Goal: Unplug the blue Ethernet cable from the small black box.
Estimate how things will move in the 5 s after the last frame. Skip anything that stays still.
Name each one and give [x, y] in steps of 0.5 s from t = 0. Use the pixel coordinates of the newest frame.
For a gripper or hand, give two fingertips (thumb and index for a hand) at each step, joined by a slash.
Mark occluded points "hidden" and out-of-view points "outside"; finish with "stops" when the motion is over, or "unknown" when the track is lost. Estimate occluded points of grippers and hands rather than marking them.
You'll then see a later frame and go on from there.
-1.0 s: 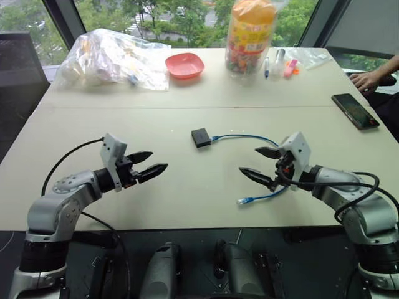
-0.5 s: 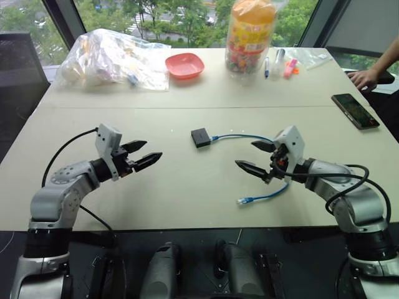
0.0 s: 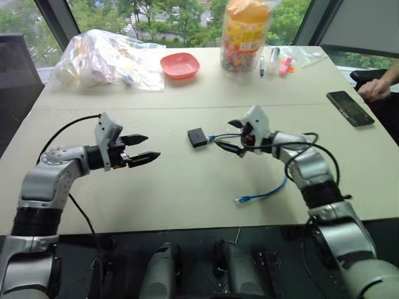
small black box: [197, 138] [193, 138] [195, 108] [193, 99] [194, 105] [192, 102] [194, 95] [198, 104] [198, 102] [194, 101] [187, 102]
blue Ethernet cable: [258, 163] [254, 162] [256, 154] [256, 149] [256, 151] [253, 146] [261, 137] [267, 143] [268, 142] [275, 142] [283, 146]
left gripper: [149, 138]/[161, 153] [142, 150]/[157, 164] [147, 121]/[158, 127] [191, 99]/[195, 104] [198, 97]/[199, 102] [196, 91]/[197, 96] [195, 83]/[196, 88] [201, 92]/[201, 96] [200, 91]/[200, 94] [196, 90]/[197, 93] [189, 91]/[191, 95]
right gripper: [228, 122]/[214, 141] [207, 135]/[203, 143] [209, 114]/[209, 111] [209, 104]/[211, 99] [209, 110]/[210, 105] [212, 121]/[218, 99] [213, 110]/[203, 109] [210, 105]/[204, 104] [210, 102]/[206, 102] [219, 98]/[215, 97] [244, 93]/[240, 93]
human hand on the left: [369, 101]/[364, 98] [383, 112]/[378, 113] [379, 108]/[375, 108] [373, 107]/[369, 107] [374, 109]/[370, 108] [376, 112]/[373, 111] [371, 110]/[367, 108] [372, 110]/[367, 107] [370, 108]/[364, 105] stops
human hand on the right: outside [388, 112]/[383, 121] [389, 115]/[385, 121] [385, 113]/[381, 118] [385, 114]/[381, 119] [385, 118]/[382, 124] [379, 118]/[378, 123] [377, 118]/[377, 123] stops

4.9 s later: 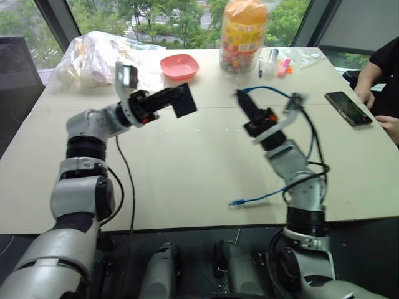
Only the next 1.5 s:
small black box: [183, 100] [204, 111] [211, 123] [208, 129]
blue Ethernet cable: [282, 144] [289, 153] [289, 161] [288, 163]
left gripper: [185, 89]/[186, 93] [207, 100]/[210, 104] [214, 115]/[218, 118] [206, 115]/[217, 127]
right gripper: [240, 90]/[236, 90] [258, 104]/[255, 105] [254, 118]/[237, 124] [258, 121]/[236, 129]

